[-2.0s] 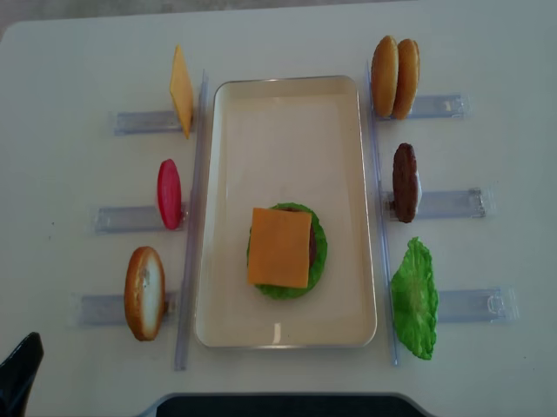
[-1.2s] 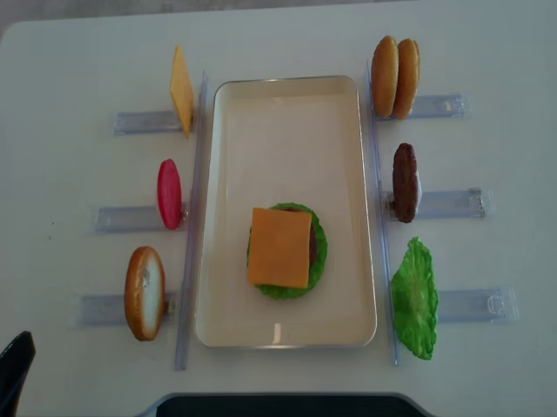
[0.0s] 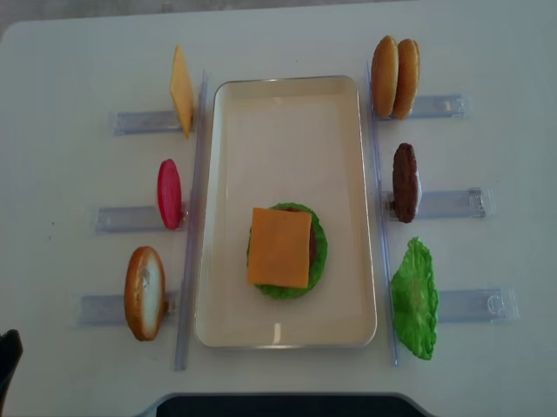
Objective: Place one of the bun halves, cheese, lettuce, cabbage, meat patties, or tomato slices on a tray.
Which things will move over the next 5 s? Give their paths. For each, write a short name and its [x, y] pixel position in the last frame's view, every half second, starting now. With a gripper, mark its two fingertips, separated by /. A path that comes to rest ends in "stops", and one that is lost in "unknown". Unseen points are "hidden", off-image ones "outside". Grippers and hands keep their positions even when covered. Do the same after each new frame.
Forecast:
right gripper: outside outside outside [520, 31]/[555, 38] [491, 43]/[539, 49] [406, 35]/[456, 37] [360, 47]/[409, 45] [360, 62]/[407, 59] [362, 59]/[408, 57] [356, 58]/[401, 58] [354, 58]/[399, 59]

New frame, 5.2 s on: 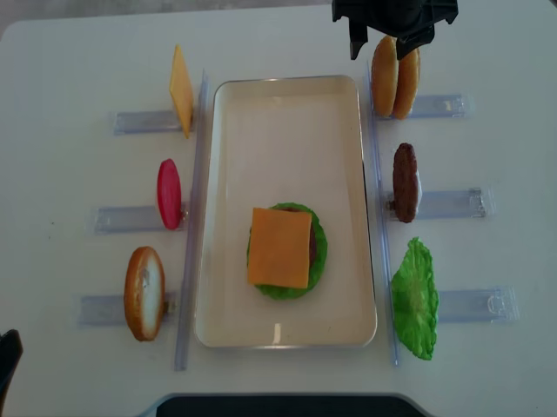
right gripper: [353, 58]/[399, 59] [353, 58]/[399, 59] [355, 66]/[399, 64] [360, 67]/[399, 65] [365, 68]/[398, 65] [376, 70]/[401, 68] [382, 71]/[400, 69] [381, 72]/[391, 71] [374, 75]/[381, 74] [355, 70]/[387, 63] [362, 69]/[403, 58]

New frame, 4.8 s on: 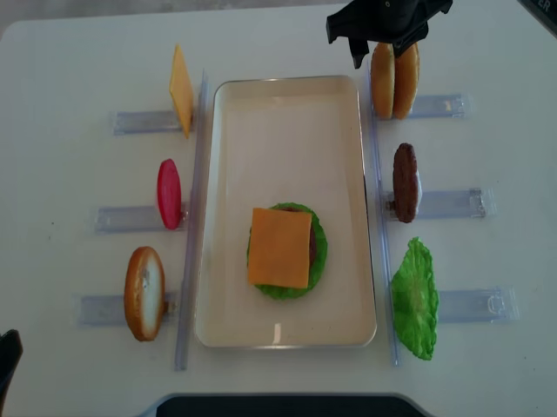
sesame top bun half: [382, 79] [382, 79] [382, 79] [382, 79] [383, 79] [385, 69] [389, 51] [401, 26] [413, 7] [410, 82] [408, 170]
right gripper: [357, 68]/[396, 56] [368, 69]/[411, 59] [365, 69]/[409, 62] [362, 69]/[406, 63] [358, 77]/[401, 71] [363, 68]/[399, 63] [375, 46]/[401, 42] [382, 32]/[403, 28] outside outside [398, 165]/[418, 164]

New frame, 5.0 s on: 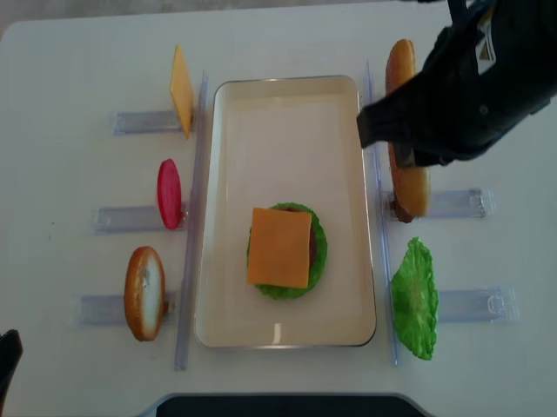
sesame top bun half: [408, 170] [365, 177] [326, 187] [304, 210] [282, 233] [266, 245] [264, 241] [267, 234] [270, 226] [271, 220] [262, 236]
right gripper: [398, 165]/[418, 164] [359, 171]/[379, 173] [324, 181]/[345, 185] [304, 205]/[324, 207] [283, 228]/[303, 229] [267, 238]/[286, 239] [266, 232]/[285, 234] [270, 223]/[288, 225] [274, 214]/[291, 218] [275, 208]/[293, 212] [266, 224]/[284, 228]

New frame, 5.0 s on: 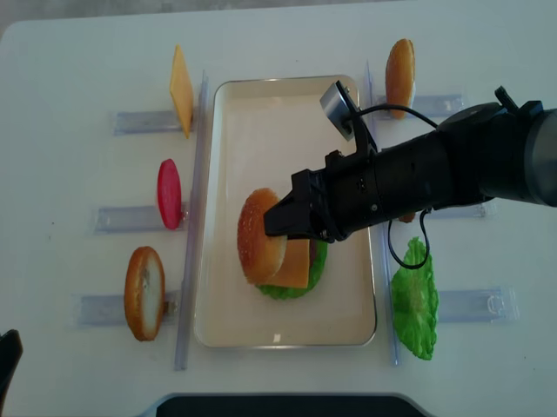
sesame top bun half: [262, 236] [265, 234] [269, 233] [273, 234] [276, 236] [280, 240] stops
right gripper: [265, 224]/[284, 228] [269, 223]/[286, 227] [271, 223]/[288, 227] [271, 226]/[288, 230] [271, 230]/[287, 234] [277, 235]/[295, 238] [289, 242]/[319, 245] [306, 197]/[334, 207] [352, 66]/[379, 85] [419, 24]/[480, 10] outside

